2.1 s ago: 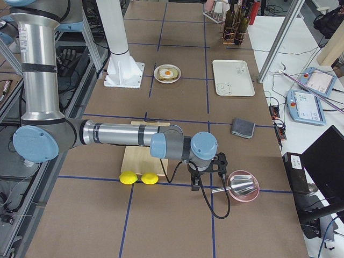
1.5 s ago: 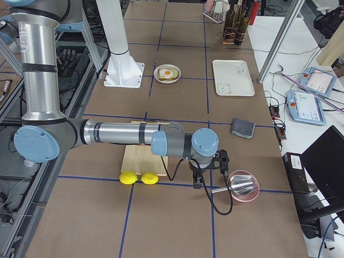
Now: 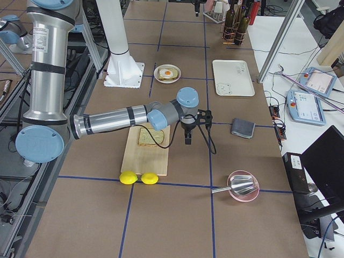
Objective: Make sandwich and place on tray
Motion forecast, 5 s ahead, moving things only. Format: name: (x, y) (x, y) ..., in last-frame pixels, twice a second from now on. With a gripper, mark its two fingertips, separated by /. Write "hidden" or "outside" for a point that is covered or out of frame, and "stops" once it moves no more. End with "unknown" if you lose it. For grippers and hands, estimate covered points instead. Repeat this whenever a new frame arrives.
plain bread slice: (151, 138) (151, 138) (151, 138) (151, 138) (151, 138) (151, 138) (151, 138) (151, 138) (152, 137) (156, 128) (159, 119)
robot's left gripper: (197, 14)/(196, 17) (196, 19)/(195, 22) (195, 24)/(194, 27) stops
robot's right gripper: (189, 127)/(189, 143) (173, 124)/(171, 140) (166, 130)/(164, 145) (163, 130)/(161, 144) (157, 133)/(154, 147) (152, 137)/(150, 150) (150, 139)/(149, 149) (150, 142)/(149, 147) (150, 144)/(149, 145) (151, 138)/(151, 140) (158, 121)/(158, 122)

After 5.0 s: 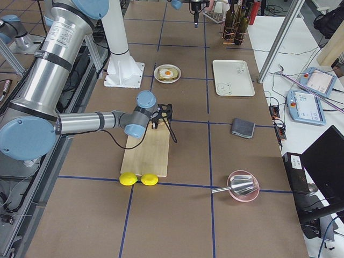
plain bread slice: (159, 119) (168, 94) (173, 76) (172, 75) (170, 73) stops
robot's left gripper: (195, 26)/(195, 29) (195, 26)/(195, 29) (196, 27)/(195, 30) (196, 28)/(195, 31) (195, 30)/(195, 32) (193, 37)/(192, 39) (182, 47)/(183, 50) (170, 58)/(171, 61) (164, 66)/(164, 68) stops
robot's right gripper: (158, 121)/(158, 122) (171, 92)/(171, 93) (171, 73)/(171, 74) (166, 72)/(166, 73) (166, 73)/(166, 74) (173, 68)/(171, 77) (182, 68)/(179, 79) (186, 74)/(184, 85) stops

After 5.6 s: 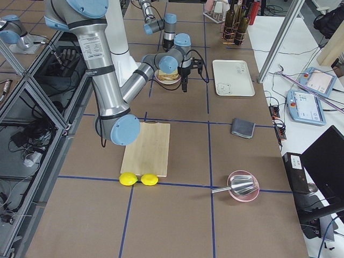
plain bread slice: (168, 73) (181, 69) (194, 65) (210, 65) (225, 64) (231, 67) (234, 70) stops
white round plate: (168, 75) (180, 71) (193, 68) (209, 67) (225, 67) (230, 70) (233, 73) stops
bread slice with fried egg: (168, 75) hidden hidden hidden (225, 67) (230, 70) (233, 72) stops
robot's left gripper: (166, 65)/(166, 66) (172, 62)/(172, 63) (183, 62)/(184, 62) (199, 63)/(200, 63) (212, 64)/(212, 64) (219, 68)/(219, 68) (219, 71)/(220, 71) (217, 72)/(221, 72) (216, 65)/(220, 65) (205, 52)/(210, 53) (199, 36)/(203, 40)
robot's right gripper: (185, 81)/(185, 92) (184, 86)/(184, 97) (184, 93)/(185, 105) (186, 103)/(188, 116) (188, 110)/(192, 123) (189, 110)/(192, 123) (189, 110)/(193, 123) (190, 110)/(193, 123) (191, 110)/(194, 123) (193, 116)/(197, 130) (197, 136)/(201, 152)

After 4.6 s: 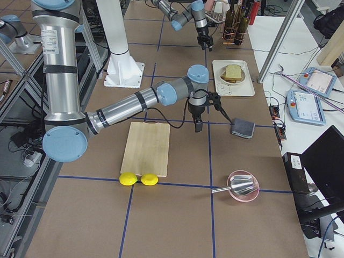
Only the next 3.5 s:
robot's left gripper: (202, 49)/(209, 51) (199, 34)/(203, 38) (204, 16)/(204, 22) (200, 3)/(198, 8) outside/(194, 2) outside/(191, 1) stops
robot's right gripper: (194, 119)/(198, 133) (197, 139)/(201, 155) (193, 147)/(196, 164) (195, 145)/(199, 163) (196, 152)/(199, 170) (195, 156)/(197, 175) (194, 158)/(196, 177) (192, 160)/(194, 179)

